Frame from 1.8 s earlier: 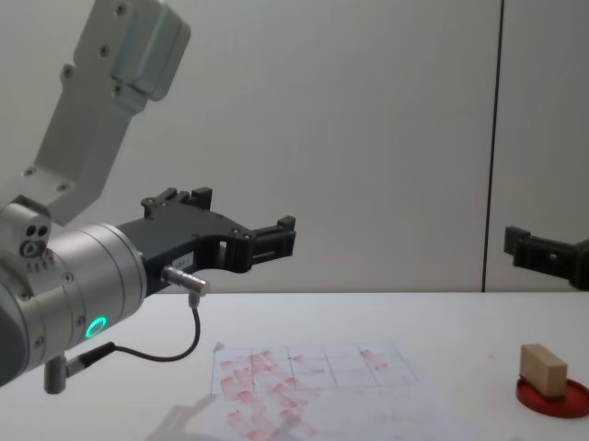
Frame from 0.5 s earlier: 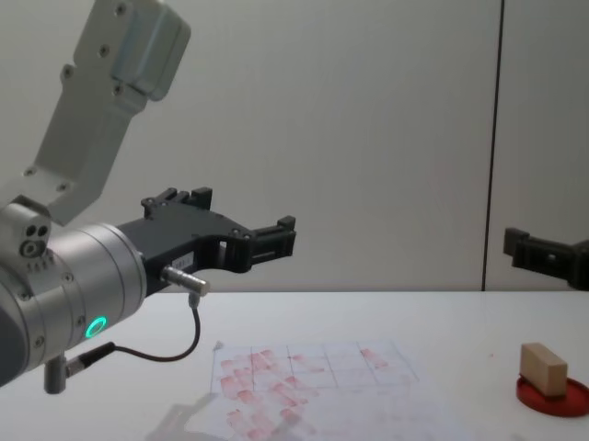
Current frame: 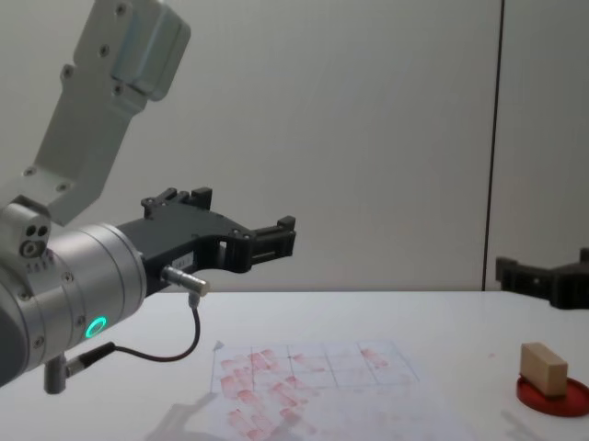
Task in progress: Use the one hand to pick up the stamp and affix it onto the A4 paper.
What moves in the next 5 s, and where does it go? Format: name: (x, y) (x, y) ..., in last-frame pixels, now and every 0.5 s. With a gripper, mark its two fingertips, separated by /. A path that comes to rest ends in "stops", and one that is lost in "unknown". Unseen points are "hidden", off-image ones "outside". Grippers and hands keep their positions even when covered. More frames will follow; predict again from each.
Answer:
wooden stamp: (543, 371) (543, 371) (543, 371) (544, 372) (551, 370) (560, 357) (568, 366) (566, 379) (555, 380) (536, 348) (493, 347)
red ink pad: (554, 396) (554, 396) (554, 396) (555, 396) (558, 397) (559, 397) (560, 397) (557, 397) (548, 395) (535, 386) (532, 385)
right gripper: (502, 269)/(586, 259) (497, 308)/(581, 299) (502, 340)/(570, 332) (522, 352)/(554, 348) (537, 352)/(557, 348) (545, 337)/(566, 334) (552, 344)/(573, 342) (551, 357)/(571, 354) (540, 356)/(560, 353) (523, 322)/(543, 320) (479, 321)/(499, 318)

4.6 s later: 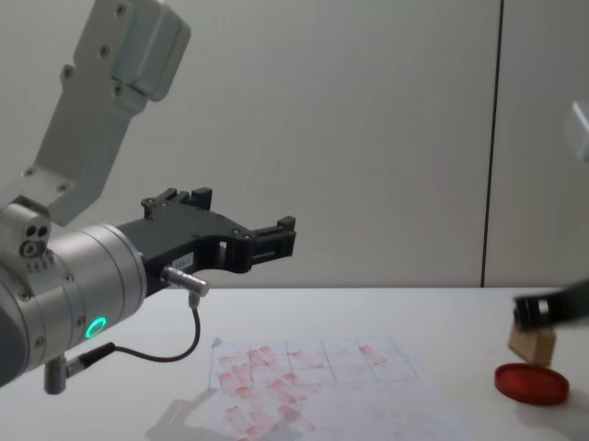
wooden stamp: (532, 340) (483, 348) (434, 356) (385, 365) (382, 377) (383, 384) (385, 377) (401, 334) (427, 268) (466, 281) (501, 322)
red ink pad: (532, 384) (532, 385) (533, 386) (533, 388) (532, 394) (534, 399) (536, 393) (536, 390) stops
white A4 paper: (325, 401) (326, 402) (327, 403) (328, 404) (327, 409) (328, 413) (331, 408) (336, 402) (343, 398) stops
right gripper: (519, 314)/(539, 311) (469, 322)/(489, 320) (419, 331)/(439, 328) (369, 339)/(389, 336) (366, 351)/(387, 349) (366, 359)/(387, 356) (369, 353)/(389, 351) (387, 312)/(407, 309) (414, 247)/(434, 244) (454, 259)/(474, 257) (488, 301)/(508, 297)

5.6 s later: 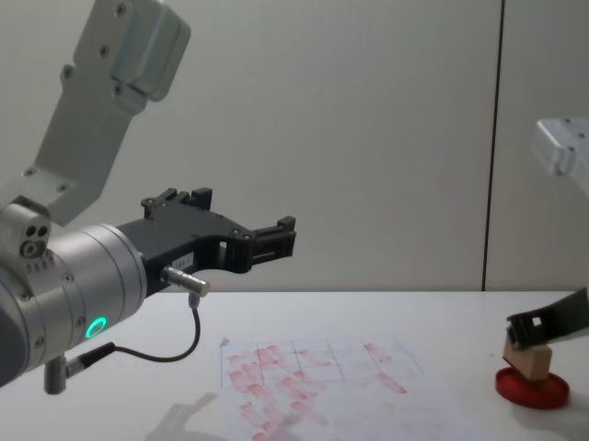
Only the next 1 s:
right gripper: (512, 334)/(533, 331) (489, 324)/(556, 310) (481, 276)/(563, 262)

